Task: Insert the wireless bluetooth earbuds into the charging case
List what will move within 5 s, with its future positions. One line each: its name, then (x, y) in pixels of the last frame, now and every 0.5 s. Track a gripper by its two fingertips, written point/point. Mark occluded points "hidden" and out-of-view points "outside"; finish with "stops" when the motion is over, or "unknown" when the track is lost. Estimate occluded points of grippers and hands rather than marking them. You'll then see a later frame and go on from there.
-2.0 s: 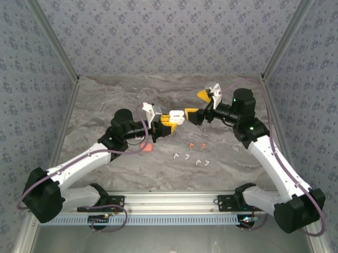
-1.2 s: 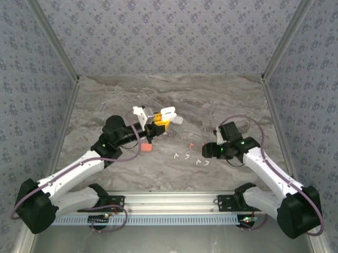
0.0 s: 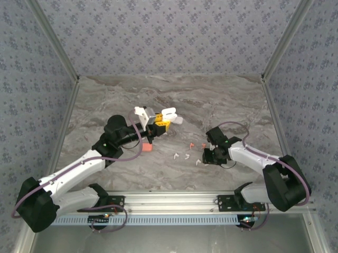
white charging case: (170, 115) (170, 115) (174, 117) (176, 118) (178, 119) (178, 119) (178, 119) (177, 118) (170, 115) stops
white earbud: (207, 163) hidden hidden hidden (180, 117) (179, 117) (178, 118) (178, 118) (173, 116) stops
robot's left gripper: (168, 119)/(170, 122) (168, 119)/(170, 122) (173, 119)/(175, 122) (176, 122)/(177, 125) (177, 122)/(178, 125) (177, 122)/(178, 124) (177, 122)/(178, 125) (177, 121)/(178, 123) (168, 118)/(170, 120) stops
robot's right gripper: (205, 161)/(210, 161) (205, 155)/(209, 155) (202, 125)/(205, 123) (189, 110)/(192, 106) (182, 113)/(184, 109) (181, 115)/(183, 111) (178, 120)/(181, 113) (183, 110)/(191, 101) (192, 123)/(201, 117) (194, 154)/(203, 151) (192, 157)/(200, 155)

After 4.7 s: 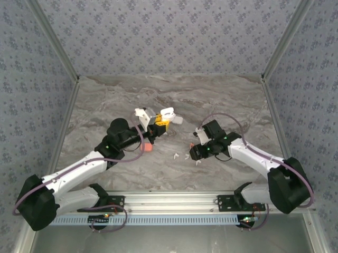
white charging case: (168, 115) (168, 115) (168, 115) (168, 115) (168, 115) (170, 116) (173, 118) (175, 118) stops
white earbud: (171, 115) (171, 116) (172, 116) (172, 116) (172, 116) (173, 116) (176, 118) hidden hidden hidden (179, 115)
white earbud: (198, 162) (198, 162) (198, 162) hidden (198, 163) (195, 140) (187, 110) (176, 114) (172, 116) stops
robot's left gripper: (167, 118)/(169, 121) (167, 119)/(169, 121) (168, 119)/(170, 121) (168, 119)/(170, 121) (168, 119)/(170, 122) (168, 120)/(170, 122) (172, 122)/(174, 124) (174, 122)/(175, 124) stops
robot's right gripper: (192, 155)/(201, 152) (193, 157)/(200, 156) (194, 159)/(200, 157) (195, 161)/(200, 160) (198, 162)/(200, 162) (196, 139)/(199, 138) (188, 110)/(191, 107) (175, 114)/(177, 111) (173, 116)/(175, 113) (172, 119)/(175, 115) (179, 112)/(188, 101)

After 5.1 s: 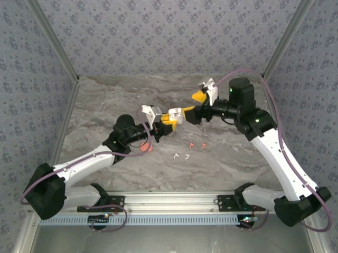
white charging case: (176, 116) (176, 116) (177, 116) (177, 119) (178, 122) (179, 126) (177, 130) (176, 132) (176, 133) (176, 133) hidden
robot's left gripper: (175, 119)/(177, 121) (176, 119)/(177, 122) (176, 119)/(178, 122) (177, 121)/(178, 124) (175, 123)/(177, 126) (177, 127)/(179, 128) (176, 132)/(178, 132) (174, 133)/(179, 133) (163, 118)/(173, 119) (126, 111)/(142, 110) (98, 116)/(117, 111)
robot's right gripper: (182, 111)/(192, 98) (175, 119)/(181, 110) (175, 121)/(181, 112) (177, 123)/(183, 113) (194, 117)/(208, 106) (199, 113)/(213, 109) (199, 111)/(212, 109) (199, 113)/(213, 111) (199, 115)/(214, 113) (174, 134)/(189, 126) (151, 148)/(161, 134)

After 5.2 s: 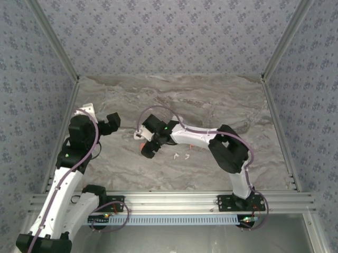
orange charging case: (146, 147) hidden (146, 148) (151, 138) (167, 113) (170, 112) (173, 112) (176, 115) (177, 116) (177, 116) (176, 114)
robot's left gripper: (96, 118)/(115, 114) (96, 120)/(115, 116) (95, 120)/(115, 116) (108, 116)/(125, 113) (138, 106)/(147, 110) (166, 111)/(171, 115) (172, 112)/(173, 112) (172, 111)/(173, 113) (175, 117)/(176, 119) stops
robot's right gripper: (146, 152)/(155, 138) (144, 153)/(150, 141) (148, 152)/(151, 144) (154, 142)/(158, 135) (170, 119)/(174, 111) (173, 116)/(178, 108) (174, 116)/(179, 107) (184, 115)/(197, 99) (183, 115)/(194, 100) (180, 115)/(191, 102) (181, 111)/(192, 98)

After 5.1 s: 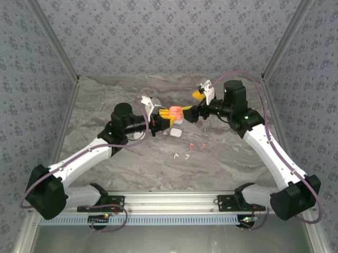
orange charging case: (176, 113) (172, 115) (165, 116) (162, 117) (162, 118) (162, 119) (163, 119) (166, 119) (170, 119) (175, 120) (178, 121)
orange earbud: (203, 146) (203, 146) (203, 146) hidden hidden hidden (203, 147) hidden hidden hidden (181, 120)
robot's left gripper: (174, 115)/(175, 117) (172, 116)/(174, 119) (161, 119)/(163, 122) (159, 120)/(161, 123) (159, 120)/(161, 123) (159, 121)/(162, 124) (160, 122)/(162, 124) (161, 121)/(163, 124) (170, 120)/(172, 122) (176, 123)/(177, 125) (176, 123)/(178, 125)
robot's right gripper: (181, 109)/(193, 96) (186, 106)/(199, 94) (194, 129)/(207, 126) (196, 146)/(207, 144) (201, 145)/(208, 144) (201, 145)/(206, 145) (201, 145)/(206, 145) (201, 138)/(205, 137) (199, 116)/(202, 113) (185, 116)/(187, 112) (183, 119)/(185, 115)

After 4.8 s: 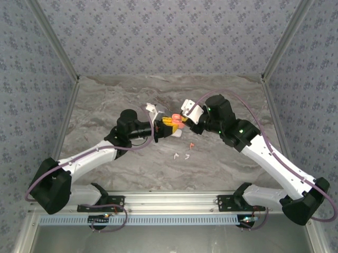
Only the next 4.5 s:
orange charging case: (178, 121) (178, 121) (178, 121) (178, 120) (172, 116) (164, 114) stops
orange earbud: (182, 119) (180, 121) (179, 120) (179, 120) (174, 117) (168, 114) stops
robot's left gripper: (176, 123)/(177, 125) (176, 123)/(177, 125) (176, 123)/(177, 125) (176, 122)/(177, 124) (172, 120)/(174, 122) (160, 115)/(162, 118) stops
robot's right gripper: (183, 117)/(186, 113) (182, 120)/(185, 115) (179, 123)/(182, 118) (179, 119)/(184, 111) (186, 108)/(196, 99) (192, 131)/(202, 128) (187, 140)/(193, 138) (186, 143)/(191, 141) (188, 145)/(192, 144) (190, 147)/(192, 146)

